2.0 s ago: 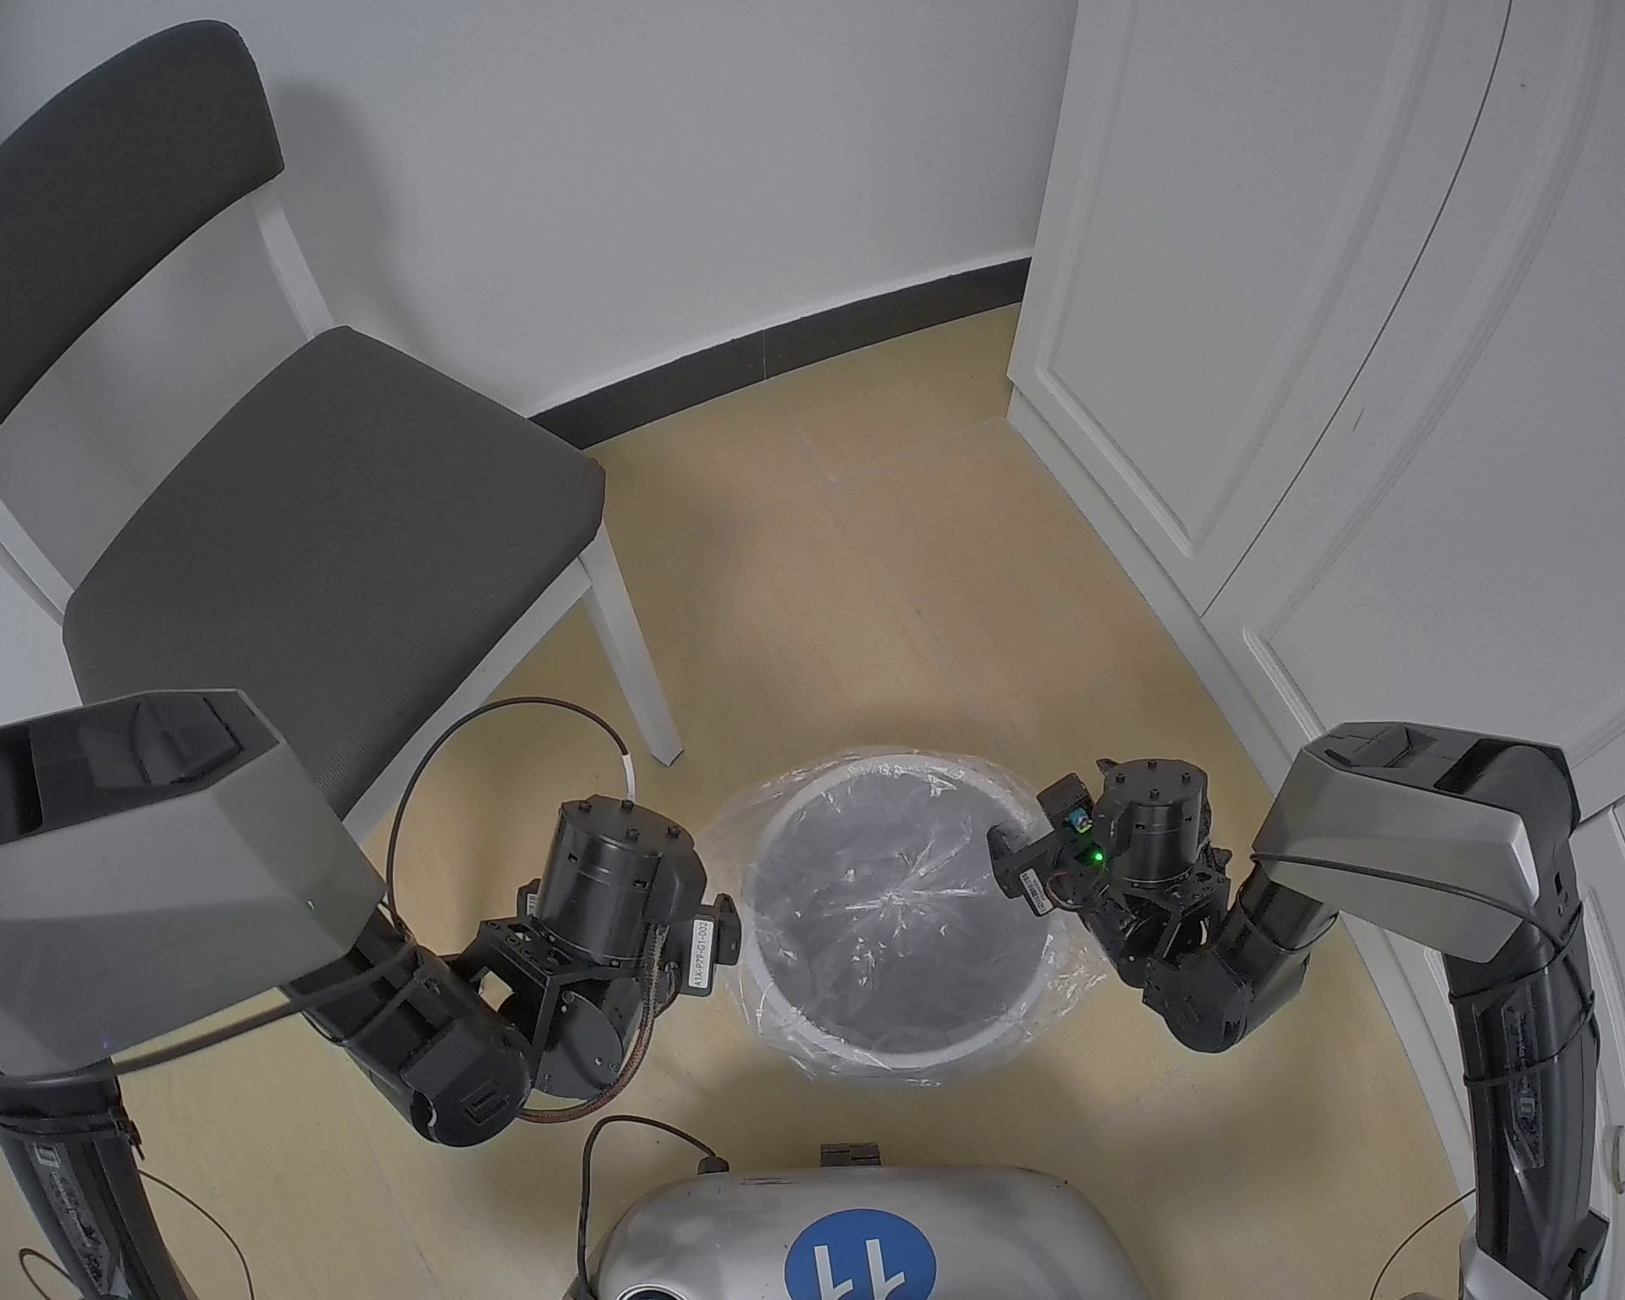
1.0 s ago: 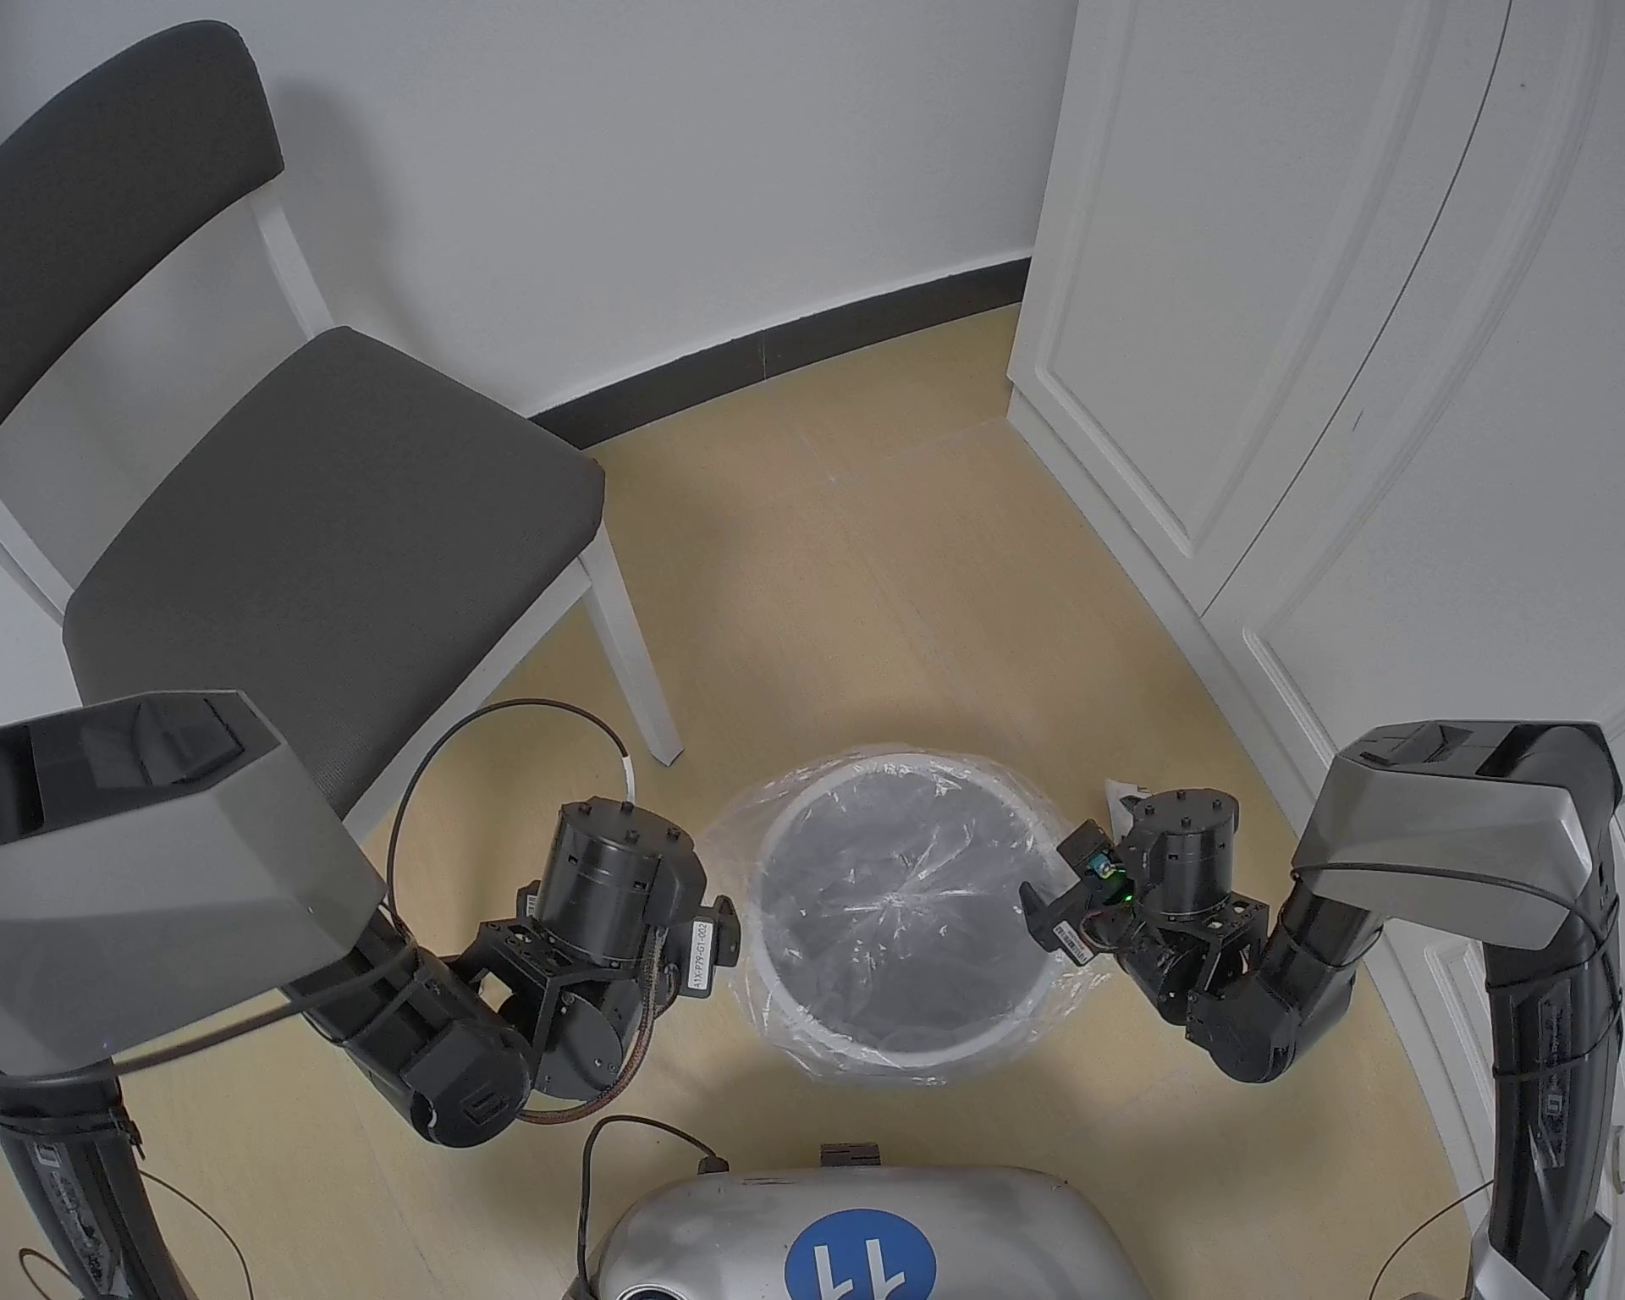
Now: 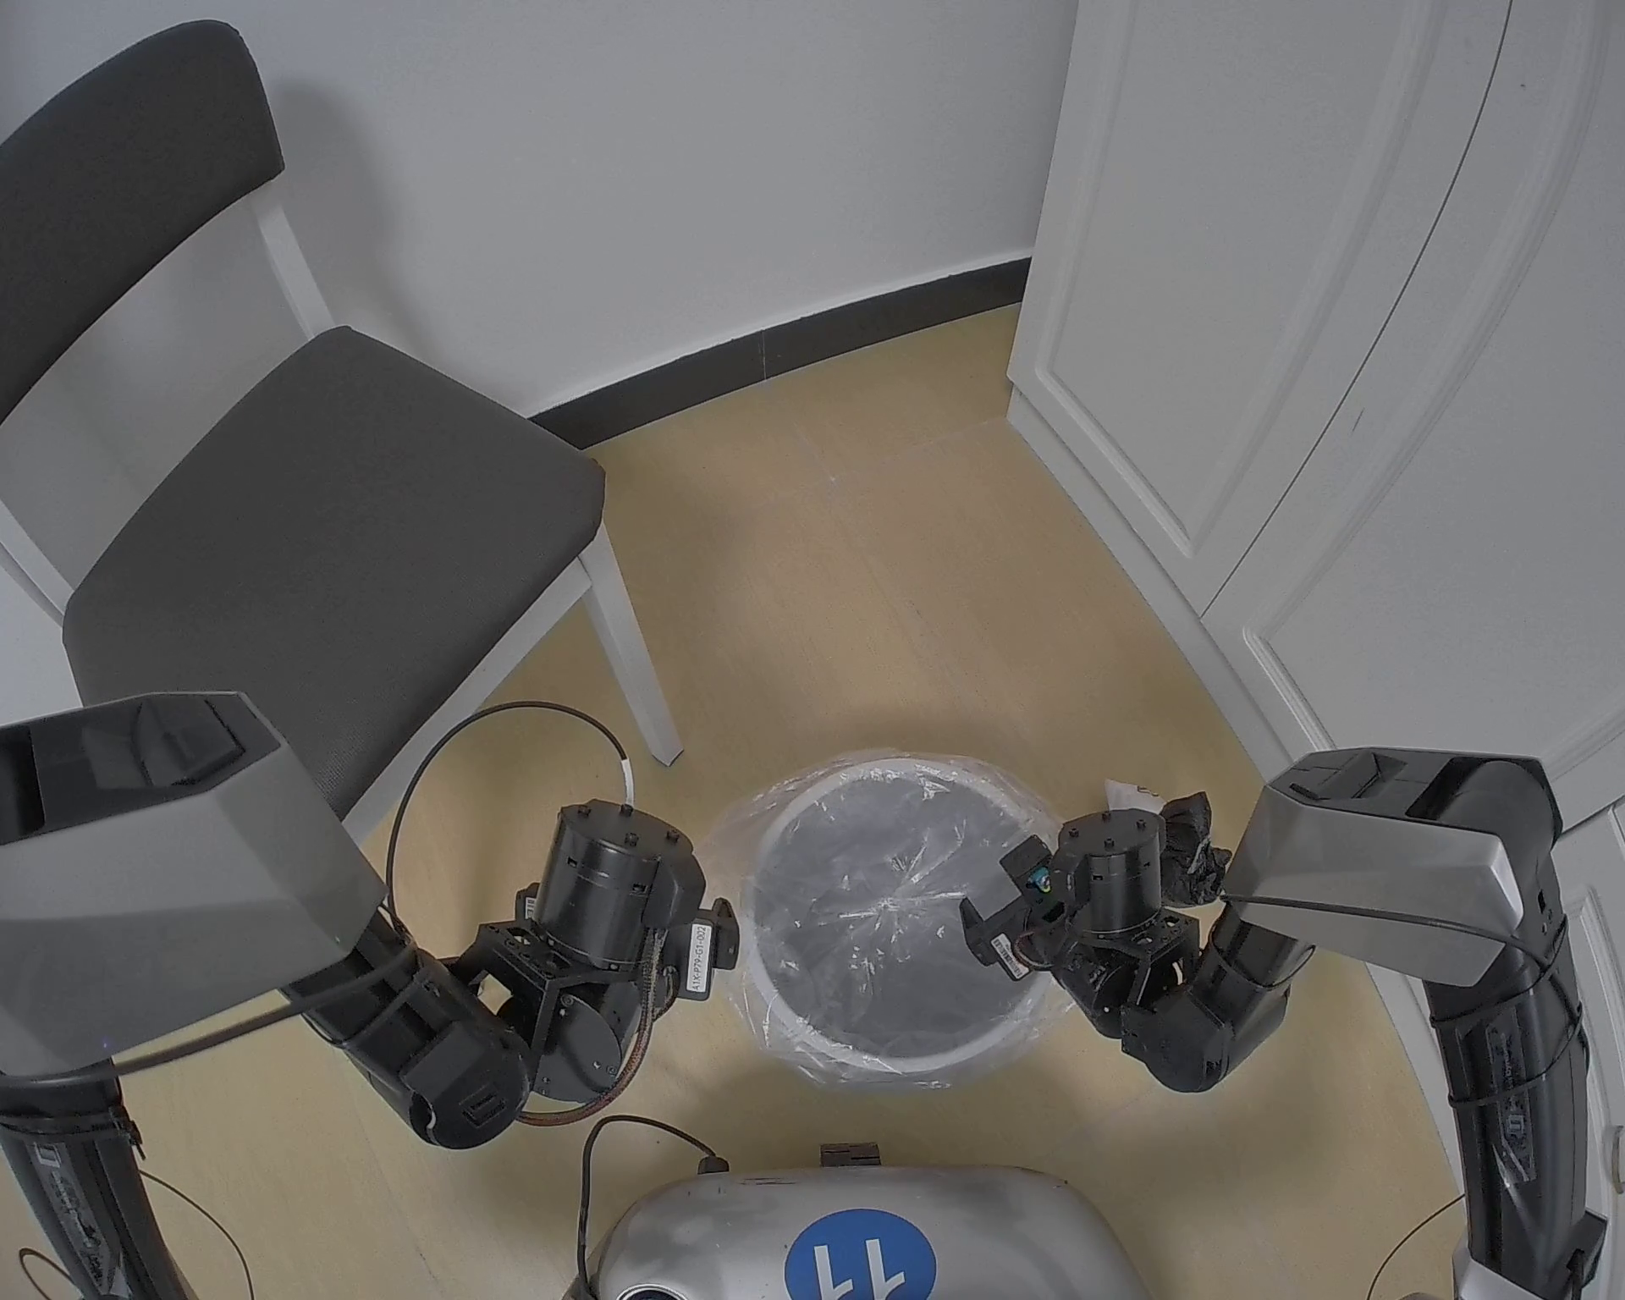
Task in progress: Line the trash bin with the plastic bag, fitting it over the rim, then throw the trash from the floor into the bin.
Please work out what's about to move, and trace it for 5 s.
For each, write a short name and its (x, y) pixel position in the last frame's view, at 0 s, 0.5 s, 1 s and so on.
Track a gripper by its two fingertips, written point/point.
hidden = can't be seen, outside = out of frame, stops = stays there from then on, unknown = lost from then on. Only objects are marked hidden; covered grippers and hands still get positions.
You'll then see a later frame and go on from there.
robot's left gripper: (575, 884)/(717, 905) (574, 883)/(717, 904) (573, 878)/(715, 898) (565, 878)/(710, 894) (563, 850)/(712, 865) (540, 808)/(699, 827) (533, 800)/(695, 820) (531, 799)/(693, 820) (532, 803)/(693, 824) (534, 806)/(698, 828) (545, 801)/(716, 830)
robot's right gripper: (973, 901)/(1069, 828) (995, 878)/(1094, 811) (1003, 836)/(1108, 772) (977, 879)/(1082, 802) (1063, 831)/(1166, 759) (1087, 840)/(1184, 793) (1075, 877)/(1163, 841) (1039, 906)/(1126, 880) (1020, 902)/(1108, 881) (1053, 888)/(1142, 850) (1103, 850)/(1194, 793)

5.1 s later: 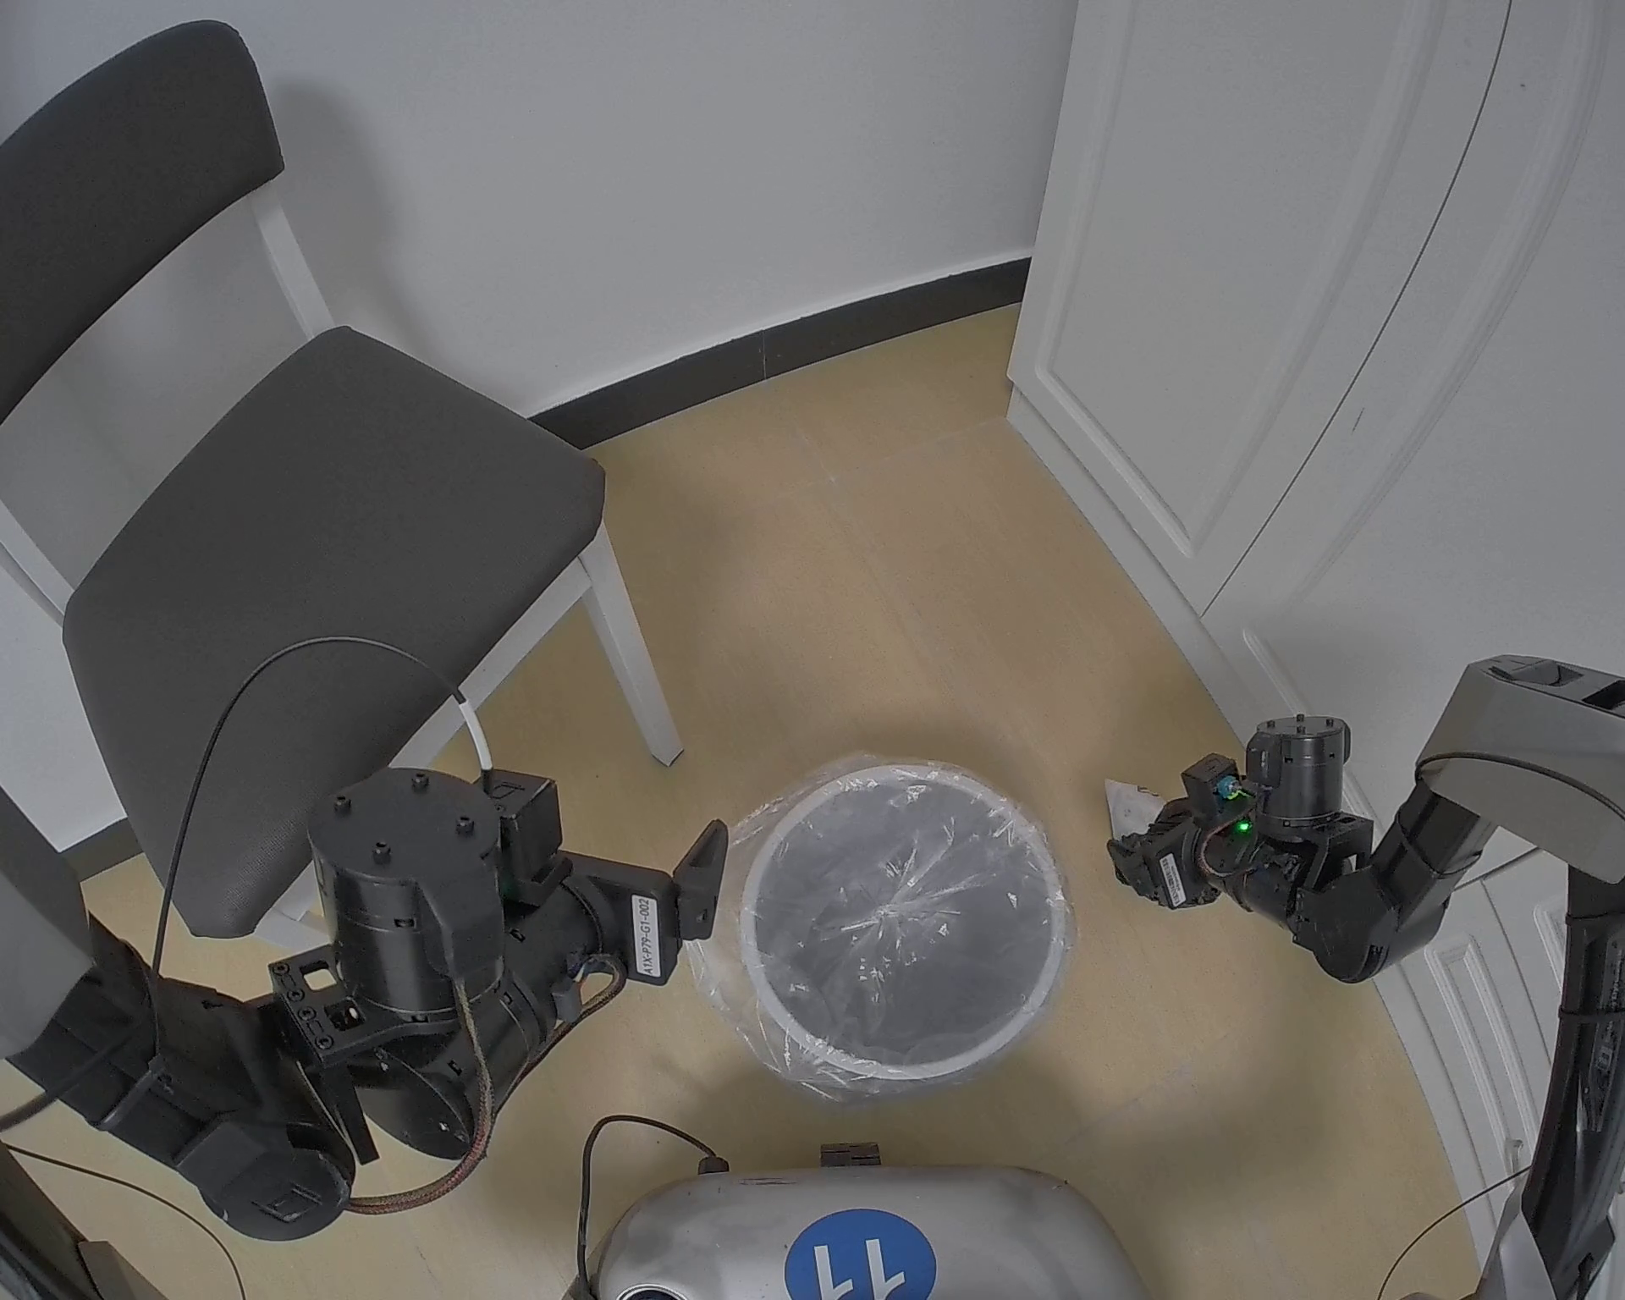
crumpled black plastic: (1165, 856) (1165, 856) (1165, 856) (1162, 848) (1160, 848) (1170, 851) (1183, 850) (1182, 838) (1197, 785) (1237, 668) (1229, 596)
white printed wrapper: (1143, 818) (1143, 818) (1143, 818) (1141, 818) (1145, 815) (1157, 808) (1170, 801) (1170, 786) (1184, 723) (1218, 583) (1207, 483)
robot's left gripper: (542, 798)/(714, 829) (541, 805)/(714, 841) (542, 805)/(716, 841) (543, 792)/(719, 825) (542, 778)/(719, 812) (543, 779)/(719, 814) (542, 780)/(719, 815) (538, 775)/(716, 810) (445, 676)/(631, 703) (265, 572)/(444, 588) (96, 484)/(256, 503)
robot's right gripper: (1117, 844)/(1209, 784) (1173, 851)/(1258, 791) (1172, 865)/(1256, 817) (1155, 863)/(1240, 830) (1136, 862)/(1220, 841) (1148, 857)/(1211, 843) (1177, 855)/(1182, 854) (1171, 839)/(1176, 838) (1193, 787)/(1199, 785) (1240, 661)/(1246, 659) (1226, 578)/(1233, 575)

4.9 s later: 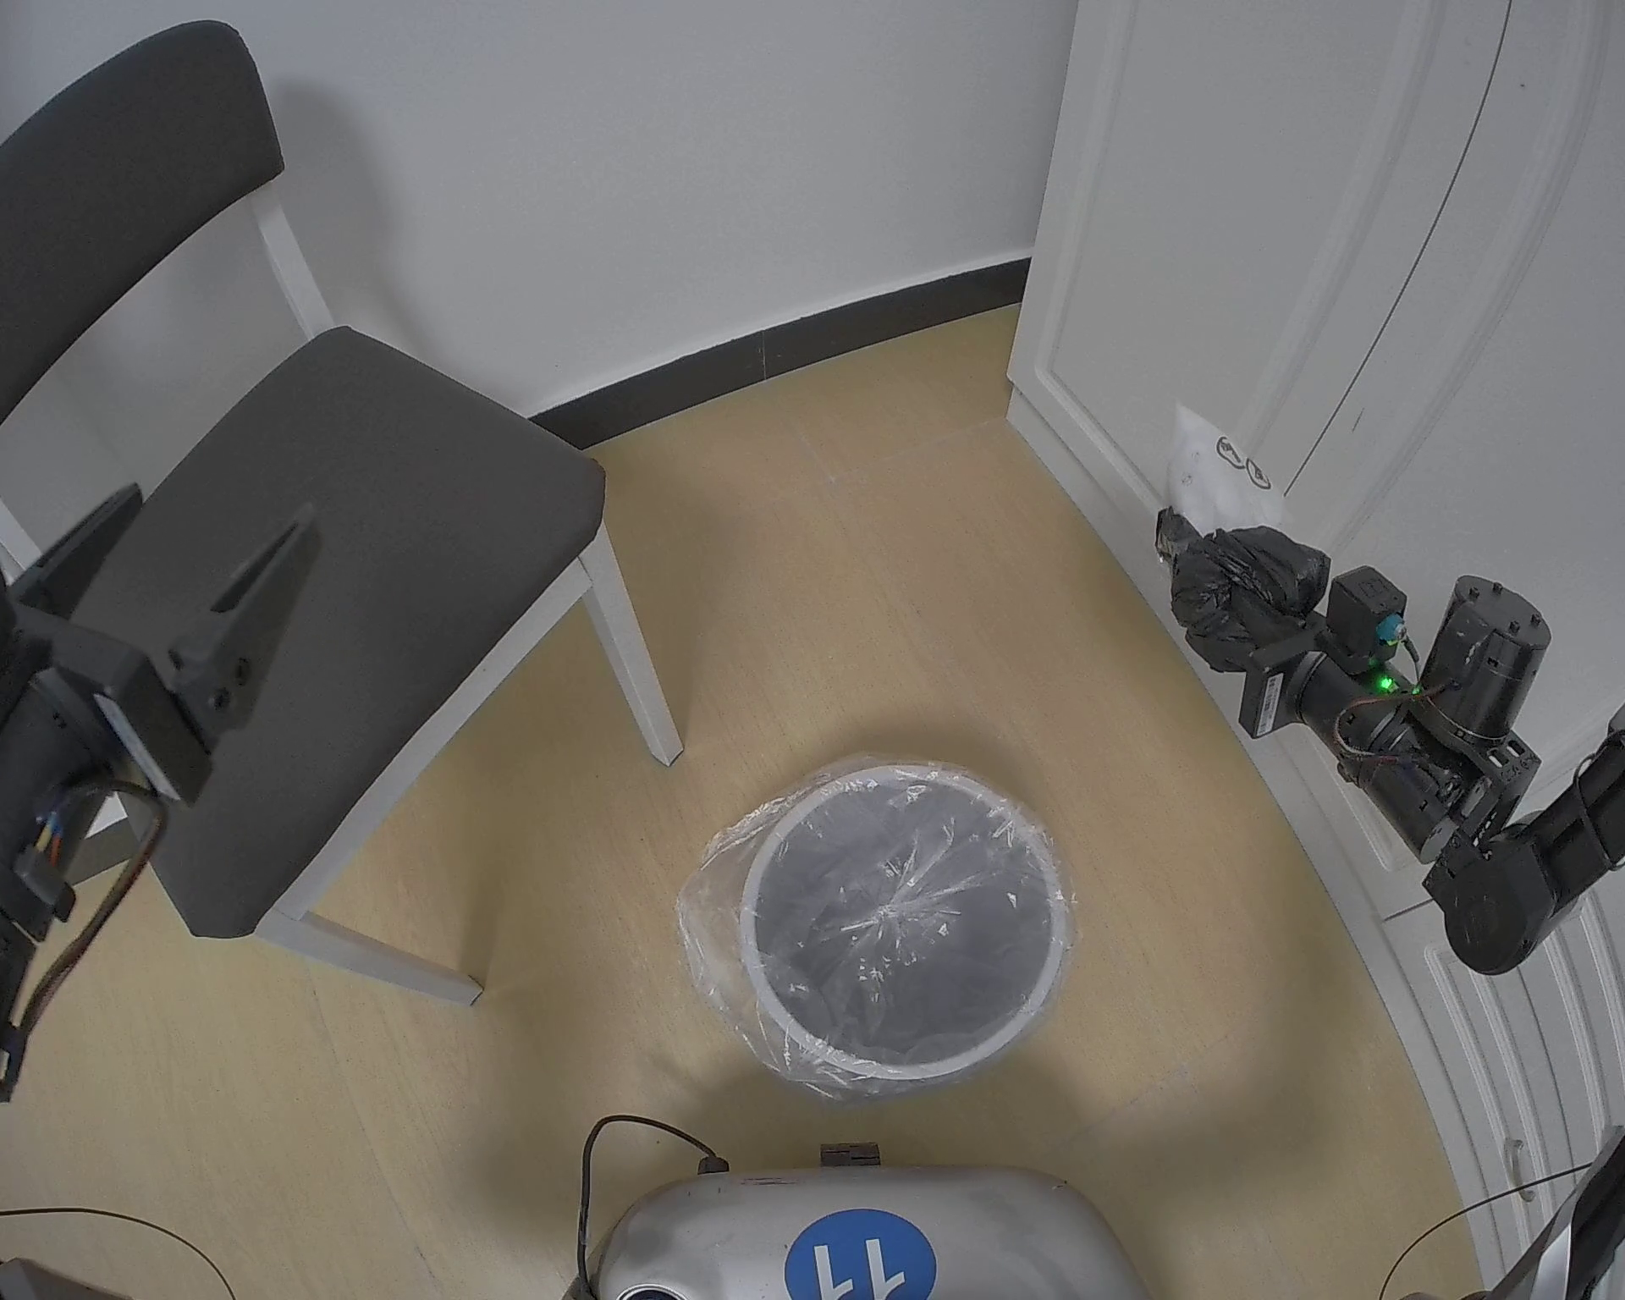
crumpled black plastic: (1247, 597) (1160, 594) (1082, 617) (989, 691) (962, 769) (952, 846) (939, 905) (910, 896) (882, 888) (885, 906) (896, 930)
white printed wrapper: (1224, 487) (1140, 465) (1077, 517) (993, 615) hidden hidden hidden hidden hidden hidden hidden
robot's left gripper: (135, 498)/(303, 517) (37, 474)/(179, 482) (40, 483)/(183, 498) (38, 483)/(182, 503) (41, 493)/(187, 527) (63, 516)/(216, 573) (76, 527)/(234, 590) stops
robot's right gripper: (1238, 589)/(1245, 587) (1151, 588)/(1159, 585) (1073, 603)/(1082, 603) (982, 693)/(990, 697) (920, 752)/(929, 755) (898, 813)/(907, 816) (942, 912)/(951, 913) (935, 979)/(944, 979) (890, 884)/(897, 887) (905, 907)/(913, 909) (939, 936)/(947, 938)

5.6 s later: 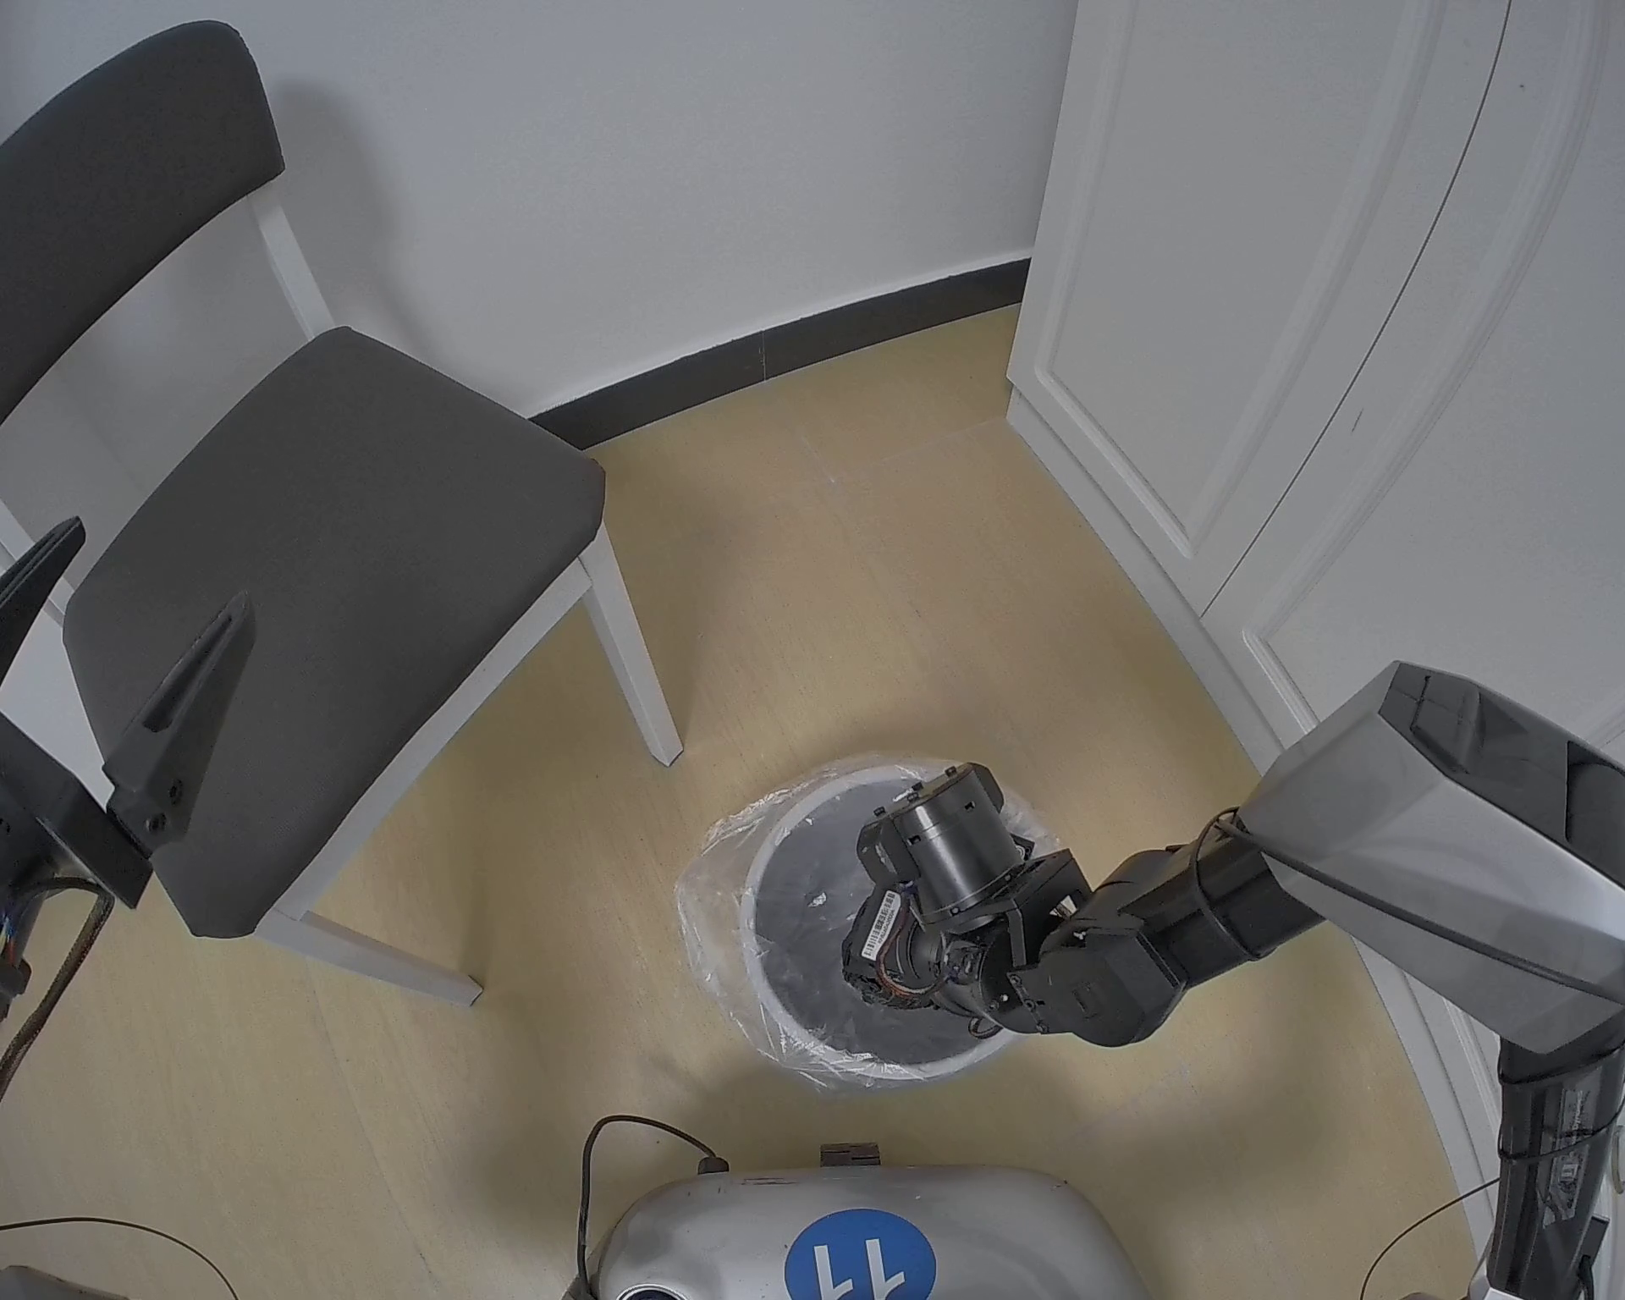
crumpled black plastic: (909, 960) (900, 987) stops
robot's left gripper: (79, 531)/(241, 603) (83, 536)/(245, 610) (84, 538)/(247, 612) (92, 547)/(257, 626) (66, 574)/(220, 619) outside/(81, 639) outside outside outside outside outside
robot's right gripper: (909, 927)/(917, 930) (870, 893)/(979, 933) (904, 878)/(1036, 905) (1004, 888)/(1146, 862) (1087, 713)/(1229, 678) (1292, 590)/(1423, 560) (1601, 637)/outside outside outside stops

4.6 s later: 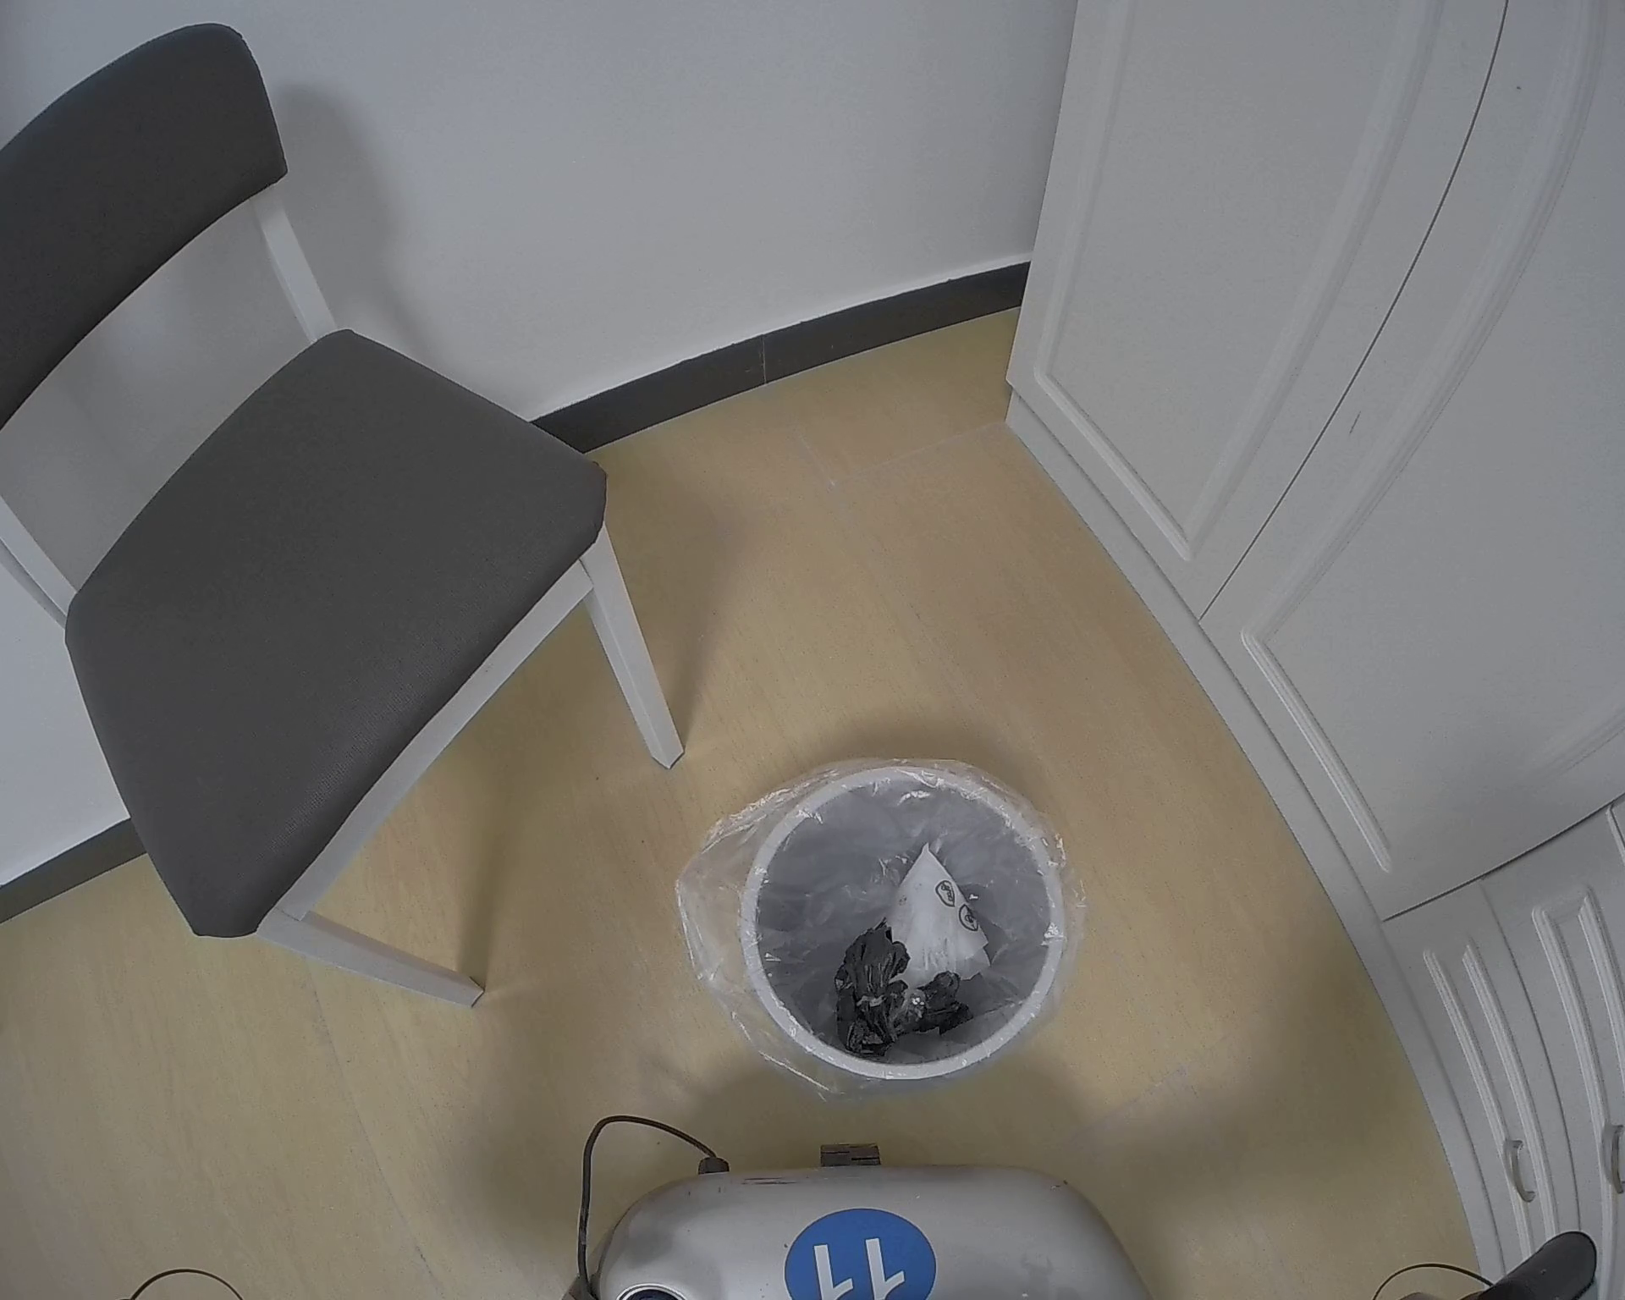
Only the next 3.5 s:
robot's left gripper: outside outside (37, 1072)/(141, 1110) (71, 1089)/(185, 1146) stops
robot's right gripper: outside outside outside outside outside (1550, 1067)/outside (1526, 1092)/(1614, 1027) (1508, 1114)/(1606, 1026)

